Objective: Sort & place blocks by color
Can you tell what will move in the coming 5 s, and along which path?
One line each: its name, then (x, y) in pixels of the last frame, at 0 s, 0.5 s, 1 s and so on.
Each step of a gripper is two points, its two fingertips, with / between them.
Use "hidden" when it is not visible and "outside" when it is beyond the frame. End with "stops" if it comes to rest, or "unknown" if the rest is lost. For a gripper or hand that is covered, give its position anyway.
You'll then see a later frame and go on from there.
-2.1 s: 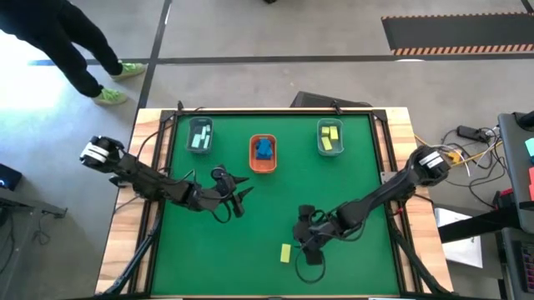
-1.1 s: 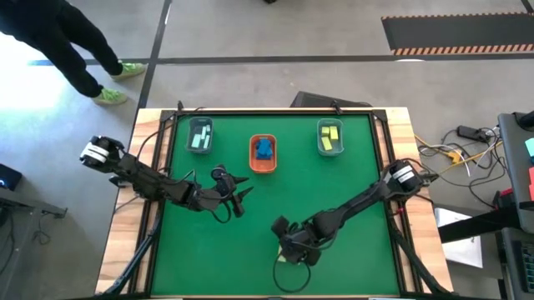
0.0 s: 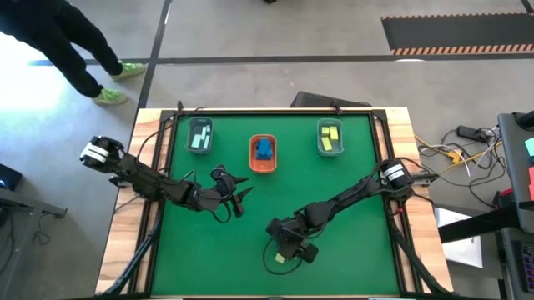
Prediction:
yellow block: (284, 254) (281, 247) (289, 197) hidden hidden (327, 141) hidden (325, 141) stops
robot's left gripper: (249, 180)/(253, 187) (249, 179)/(253, 186) (249, 179)/(253, 186) (249, 179)/(253, 186) (249, 179)/(253, 186) (248, 183)/(251, 190) (233, 183)/(235, 191) (215, 174)/(216, 183) (206, 170)/(208, 178) stops
robot's right gripper: (286, 255)/(279, 249) (284, 249)/(280, 245) (292, 200)/(290, 194) (316, 137)/(319, 132) (325, 134)/(331, 130) (317, 138)/(324, 133) (307, 170)/(308, 161) (323, 171)/(323, 162) (332, 172)/(332, 163) (335, 172)/(336, 163) (337, 174)/(338, 165)

